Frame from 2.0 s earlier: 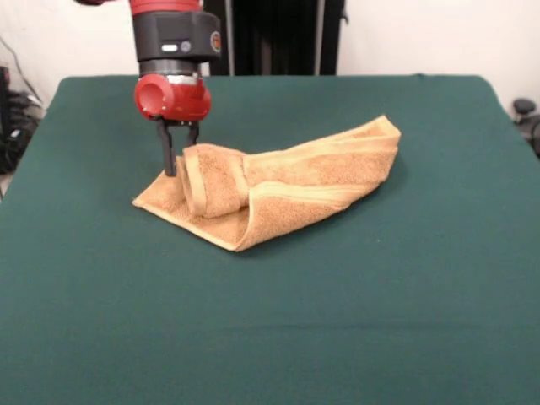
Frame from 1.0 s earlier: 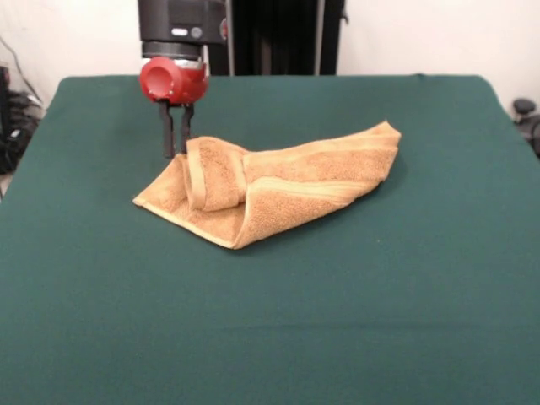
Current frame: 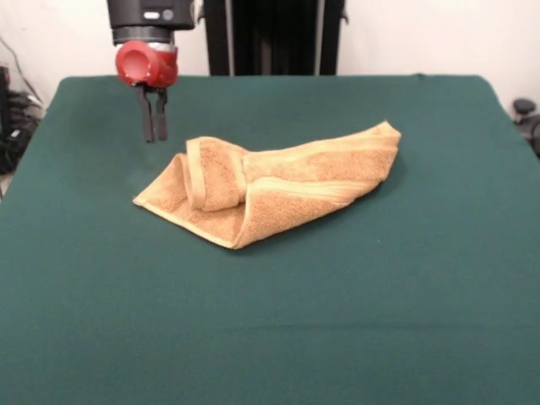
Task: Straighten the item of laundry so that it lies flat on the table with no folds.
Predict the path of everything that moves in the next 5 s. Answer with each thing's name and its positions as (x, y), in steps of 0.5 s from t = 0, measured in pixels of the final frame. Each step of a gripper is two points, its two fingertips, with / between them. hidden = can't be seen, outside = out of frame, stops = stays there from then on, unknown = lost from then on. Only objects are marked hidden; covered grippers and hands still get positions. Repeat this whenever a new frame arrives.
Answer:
gripper: (148, 140)/(157, 138) (177, 141)/(181, 138) (236, 141)/(230, 138) (234, 138)/(224, 137) (194, 138)/(186, 135) (179, 150)/(172, 148) (186, 156)/(178, 154) (176, 151)/(168, 149) (155, 140)/(149, 142) (133, 128)/(127, 132) (131, 127)/(128, 133)

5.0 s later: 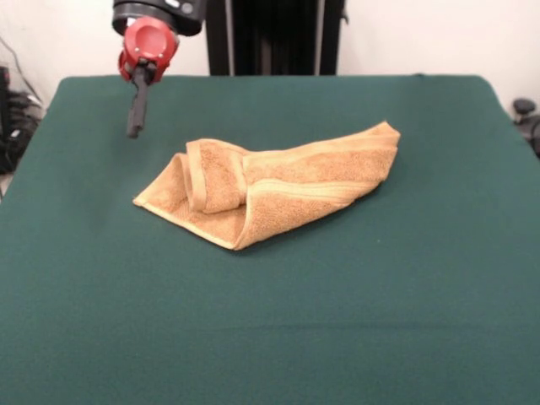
orange towel: (268, 185) (268, 185) (268, 185) (268, 185) (268, 185) (268, 185) (269, 185) (269, 184) (266, 178) (255, 165) (241, 145)
gripper: (132, 127)/(128, 133) (166, 131)/(164, 137) (179, 134)/(178, 142) (181, 135)/(181, 143) (199, 146)/(200, 153) (217, 154)/(219, 159) (232, 158)/(232, 159) (234, 160)/(234, 160) (234, 157)/(234, 157) (223, 132)/(223, 132) (217, 95)/(217, 95)

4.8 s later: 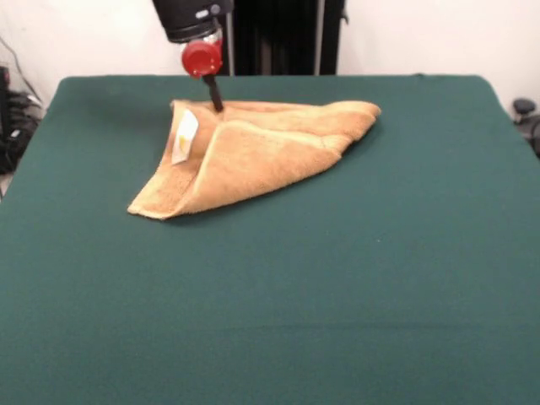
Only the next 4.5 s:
orange towel: (243, 149) (238, 139) (235, 131) (236, 135) (236, 137) (237, 137) (237, 139) stops
gripper: (220, 122)/(220, 122) (218, 88)/(218, 88) (224, 73)/(224, 73) (226, 82)/(226, 82) (225, 98)/(221, 82) (221, 100)/(217, 84) (224, 104)/(221, 89) (227, 110)/(222, 96) (233, 117)/(225, 104) (233, 117)/(225, 105)

